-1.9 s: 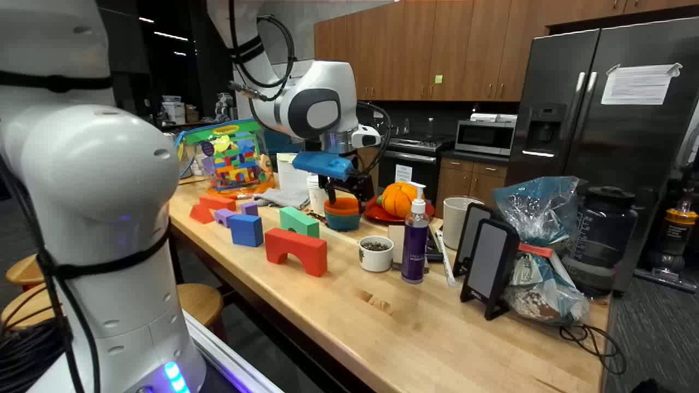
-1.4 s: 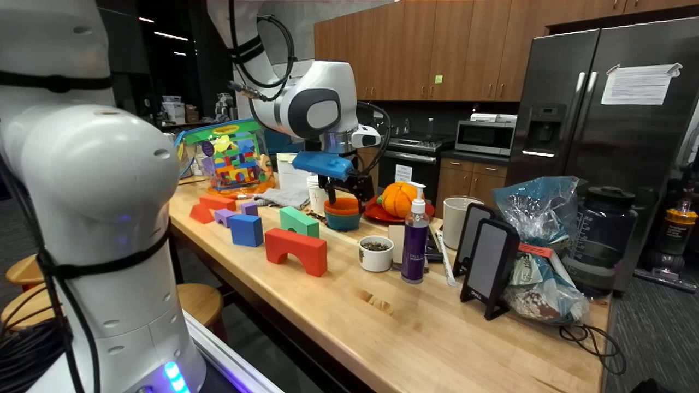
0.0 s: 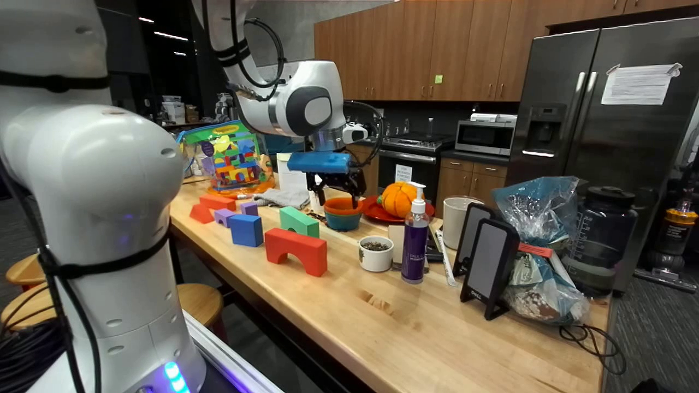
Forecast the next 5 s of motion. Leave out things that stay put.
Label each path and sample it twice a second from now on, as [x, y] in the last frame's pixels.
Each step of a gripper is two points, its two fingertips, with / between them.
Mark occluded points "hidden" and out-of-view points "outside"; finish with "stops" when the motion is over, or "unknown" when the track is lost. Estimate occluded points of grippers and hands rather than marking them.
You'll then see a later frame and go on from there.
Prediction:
gripper: [355, 208]/[325, 205] [353, 203]/[320, 206] [352, 202]/[320, 209] [353, 204]/[321, 212] [353, 204]/[321, 212] [352, 203]/[321, 211] [355, 194]/[327, 204] [348, 202]/[320, 211] [332, 214]/[303, 225] [330, 204]/[301, 215] [322, 209]/[292, 218]

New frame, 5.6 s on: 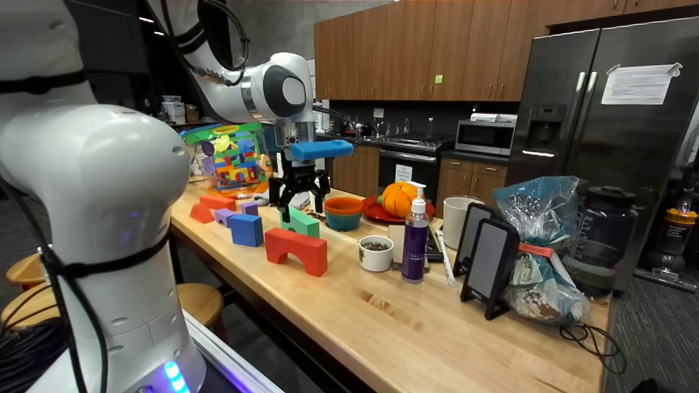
gripper: [319, 214]/[289, 223] [324, 215]/[294, 225] [323, 215]/[294, 225] [324, 214]/[296, 225] [322, 218]/[294, 229] [315, 228]/[287, 238] [314, 228]/[287, 238] [318, 215]/[291, 226] [324, 199]/[297, 211] [317, 193]/[292, 206] [307, 198]/[284, 211]

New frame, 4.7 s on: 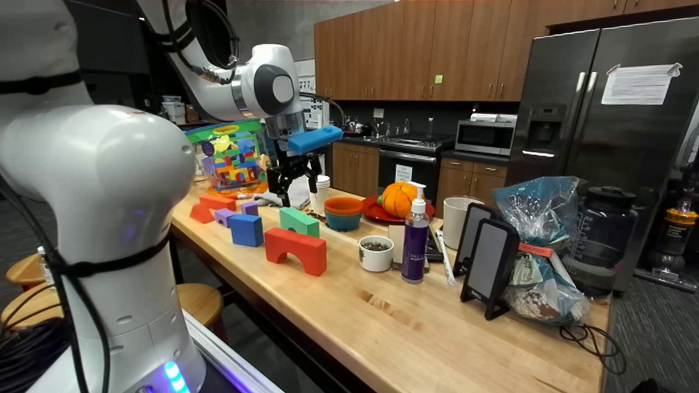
gripper: [313, 194]/[289, 207] [299, 201]/[277, 215] [280, 200]/[261, 215] [273, 200]/[256, 216] [272, 203]/[254, 219] [267, 205]/[249, 220] [260, 208]/[241, 222] [253, 210]/[234, 223] [255, 211]/[238, 225] [256, 216]/[240, 230] [253, 222]/[246, 229]

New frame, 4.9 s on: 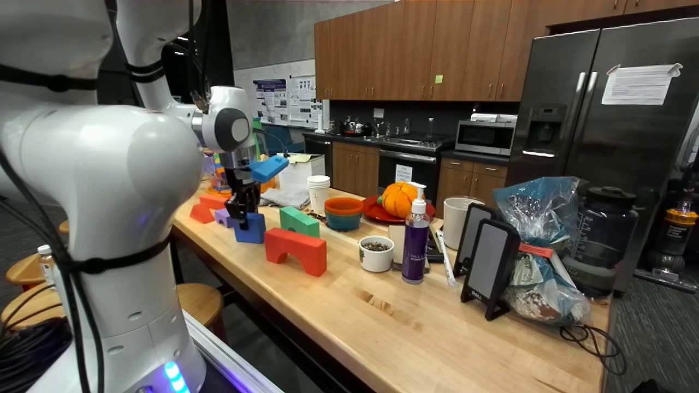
blue foam block: [249, 228] [249, 226] [253, 211] [264, 196] [276, 189] [284, 188] [292, 190] [298, 194] [299, 196] stops
gripper: [253, 222]/[245, 229] [252, 221]/[246, 228] [255, 205]/[248, 212] [266, 189]/[258, 195] [280, 183]/[271, 190] [288, 183]/[278, 189] [297, 185]/[286, 190] [303, 190]/[292, 195] [305, 190]/[294, 195] stops

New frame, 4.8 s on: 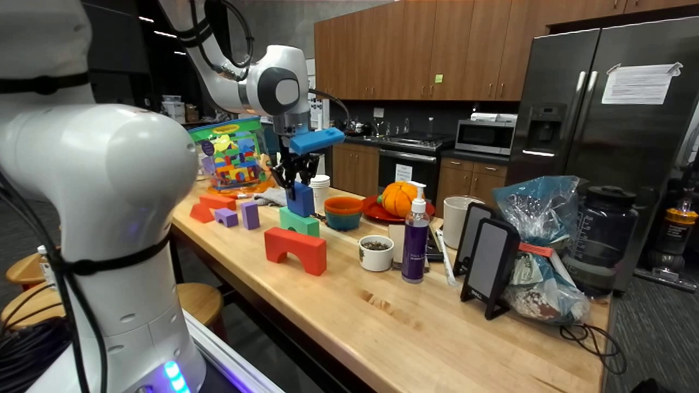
gripper: [305, 196]/[294, 200] [304, 195]/[291, 200] [309, 189]/[284, 199] [308, 186]/[283, 197] [304, 181]/[280, 193] [292, 180]/[270, 193] [270, 184]/[250, 197] [254, 195]/[235, 209] [250, 198]/[236, 214] [251, 192]/[237, 208] [254, 189]/[238, 203]

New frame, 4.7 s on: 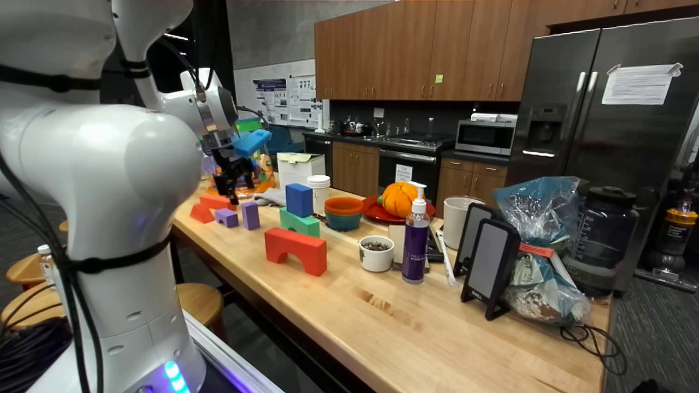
purple rectangular foam block: [250, 216] [250, 216] [250, 216] [250, 216] [250, 216] [251, 216] [252, 215] [250, 213] [252, 202] [257, 184] [263, 164]
gripper: [252, 189]/[237, 204] [256, 194]/[238, 207] [254, 202]/[235, 213] [257, 204]/[236, 215] [261, 205]/[239, 217] [261, 207]/[242, 217] [258, 211]/[247, 217] [256, 209]/[246, 215] [257, 200]/[246, 206] [262, 181]/[251, 187] [269, 161]/[258, 168]

